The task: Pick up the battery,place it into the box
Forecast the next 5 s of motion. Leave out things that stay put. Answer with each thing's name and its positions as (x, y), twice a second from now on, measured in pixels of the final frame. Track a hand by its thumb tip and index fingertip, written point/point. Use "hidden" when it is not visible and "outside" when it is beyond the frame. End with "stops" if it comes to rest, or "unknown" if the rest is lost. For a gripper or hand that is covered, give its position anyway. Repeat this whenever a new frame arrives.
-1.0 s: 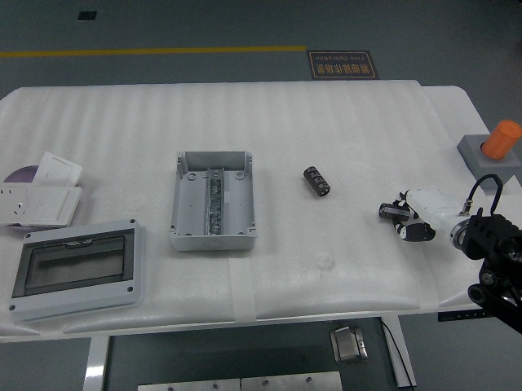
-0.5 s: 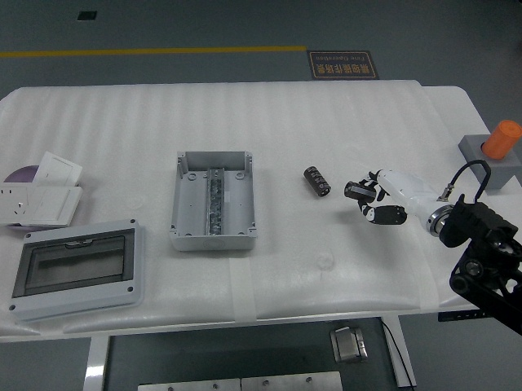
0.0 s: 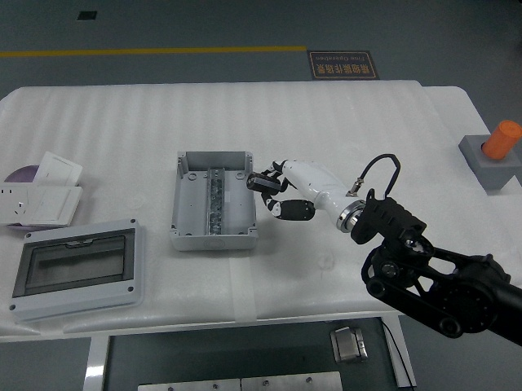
black cylindrical battery: (264, 184) (227, 200) (214, 222) stops
black cylindrical battery: hidden (316, 181) (316, 181) (316, 181) (316, 181) (316, 181) (317, 181) (317, 183) (316, 181) (291, 170) (221, 166)
white five-fingered robot hand: (264, 193)/(263, 173) (228, 210)/(225, 188) (254, 204)/(250, 155) (315, 195)/(297, 149) (330, 194)/(308, 154) (329, 191)/(306, 154) (329, 198)/(307, 164) (329, 196)/(307, 168) (326, 192)/(304, 165) (300, 184)/(281, 151) (229, 182)/(211, 137)

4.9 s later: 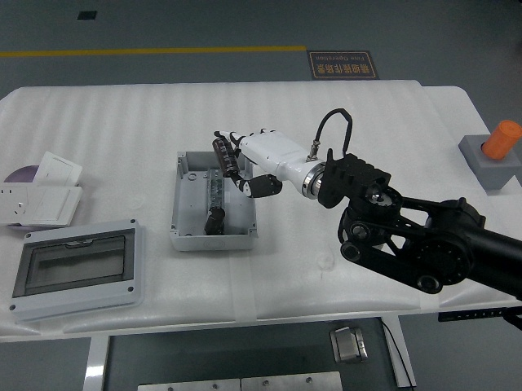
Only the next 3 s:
black cylindrical battery: (214, 222) (217, 222) (232, 219) (242, 206) stops
black cylindrical battery: (226, 157) (202, 192) (193, 189) stops
white five-fingered robot hand: (233, 176)/(215, 134) (219, 200)/(204, 148) (243, 189)/(239, 136) (313, 151)/(328, 102) (356, 134)/(383, 88) (388, 129)/(420, 86) (401, 121)/(436, 81)

